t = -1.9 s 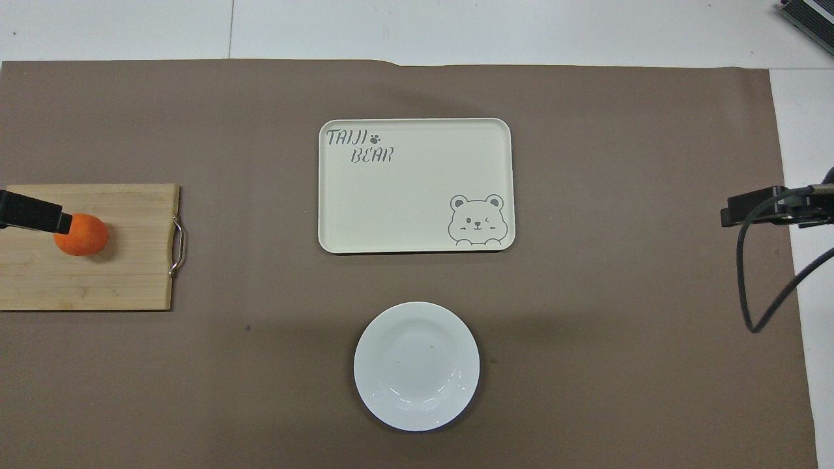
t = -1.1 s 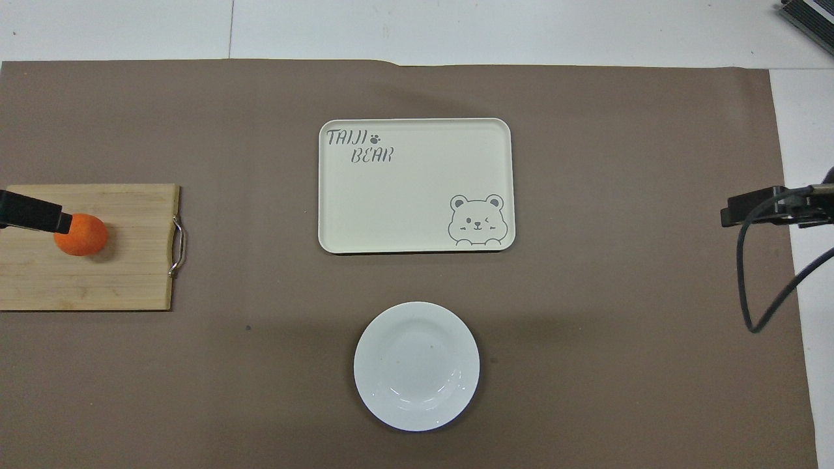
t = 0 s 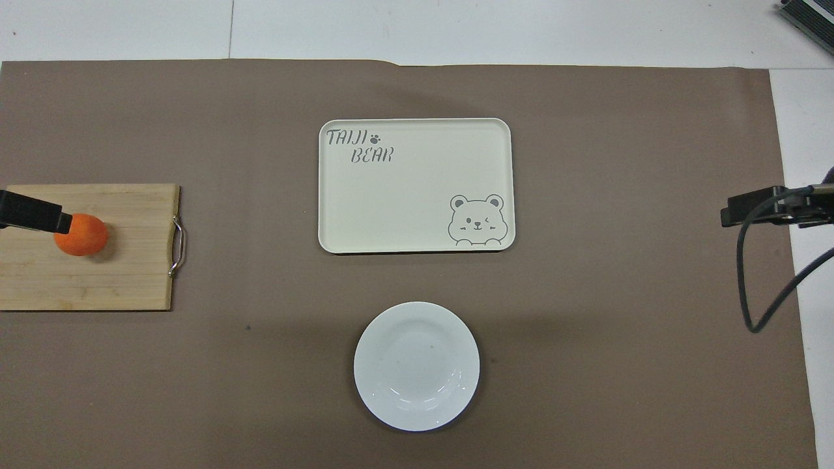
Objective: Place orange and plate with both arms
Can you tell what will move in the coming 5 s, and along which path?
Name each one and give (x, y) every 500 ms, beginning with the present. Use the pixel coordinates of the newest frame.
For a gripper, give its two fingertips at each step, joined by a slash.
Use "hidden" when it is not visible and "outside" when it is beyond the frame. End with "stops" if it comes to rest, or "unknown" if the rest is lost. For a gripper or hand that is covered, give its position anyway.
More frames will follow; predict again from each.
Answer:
robot's left gripper: (59, 222)/outside (52, 221)/outside (49, 214)/outside (43, 208)/outside (26, 195)/outside (42, 171)/outside (61, 173)/outside (58, 182)/outside (68, 204)/(10, 205) (88, 211)/(36, 213) (98, 215)/(48, 217)

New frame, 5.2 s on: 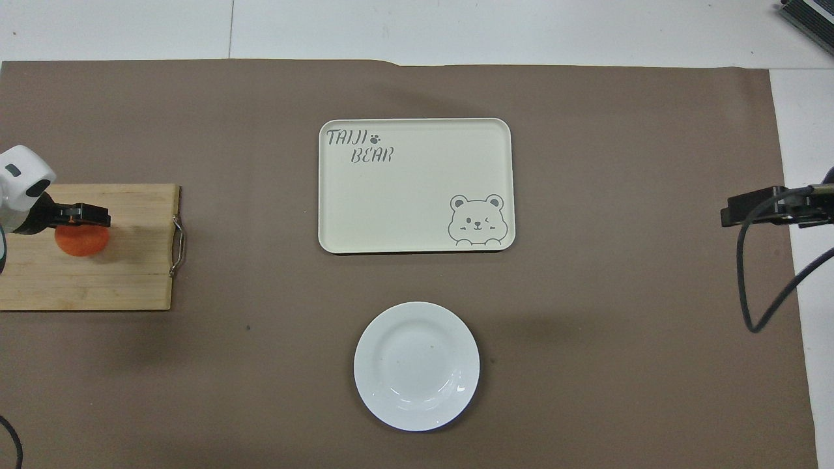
orange: (81, 234) (81, 234) (80, 234) (84, 221) (141, 211) (262, 241) (336, 267) hidden hidden hidden hidden
robot's left gripper: (102, 221)/(52, 223) (103, 235)/(55, 238) (102, 233)/(62, 235) (103, 213)/(59, 210) (183, 216)/(137, 211) (310, 243)/(264, 237) (393, 300)/(347, 297) (421, 350)/(378, 344) (434, 379)/(393, 373) (438, 378)/(396, 373) (443, 374)/(394, 371)

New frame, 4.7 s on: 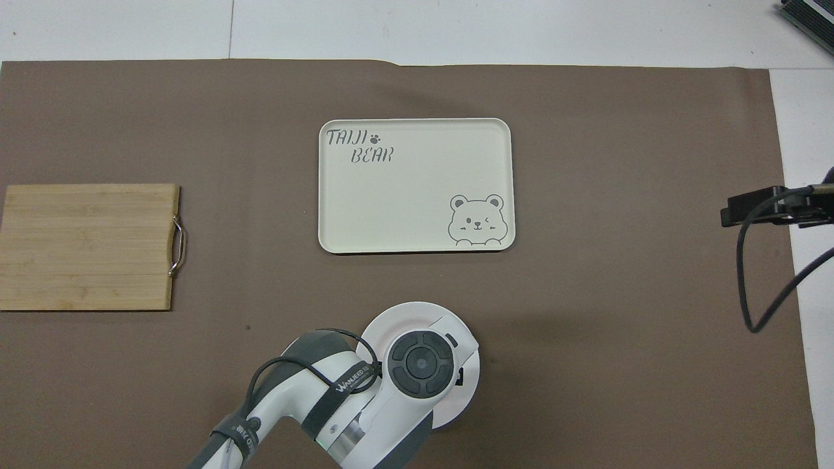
orange: hidden hidden (414, 377) (414, 377) (414, 377) (414, 377) (414, 377) (414, 377) (414, 377) (411, 378) (393, 387)
robot's left gripper: (440, 377)/(394, 374) (444, 367)/(394, 364) (396, 289)/(343, 291) (258, 221)/(196, 210) (138, 207)/(69, 192) (73, 213)/(0, 205) (54, 210)/outside (57, 212)/outside (57, 220)/outside stops
robot's right gripper: (797, 220)/(726, 218) (797, 220)/(726, 218) (796, 221)/(725, 219) (777, 237)/(709, 236) (702, 249)/(641, 252) (595, 277)/(546, 279) (524, 323)/(485, 327) (494, 353)/(461, 354) (471, 370)/(445, 368) (452, 376)/(448, 375) (443, 376)/(440, 375)

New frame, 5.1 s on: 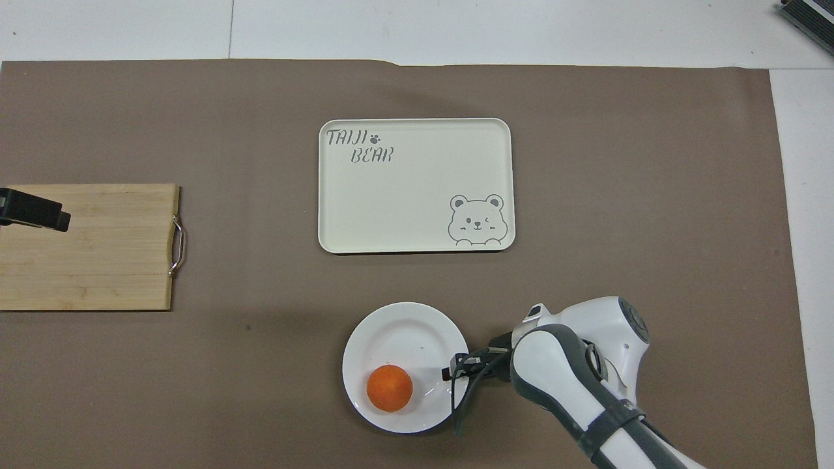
orange: (390, 388) (396, 376) (430, 251) (431, 225) (430, 199) (404, 196) (416, 168) (390, 180) stops
white plate: (405, 367) (400, 348) (403, 261) (405, 234) (409, 199) (413, 188) stops
robot's right gripper: (441, 375)/(438, 375) (437, 347)/(434, 346) (438, 286)/(436, 284) (446, 230)/(443, 228) (444, 214)/(442, 212) (467, 205)/(448, 192) (534, 190)/(496, 178) (643, 186)/(591, 188) (727, 205)/(670, 205) (739, 211)/(681, 212) (767, 214)/(704, 214)

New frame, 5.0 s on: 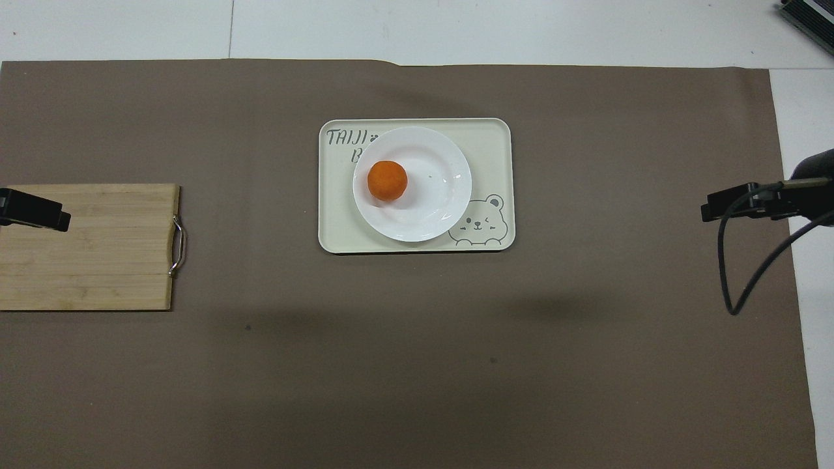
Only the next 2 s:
robot's right gripper: (768, 214)/(705, 214) (775, 213)/(711, 213) (778, 214)/(713, 214) (782, 221)/(712, 226) (803, 228)/(729, 229)

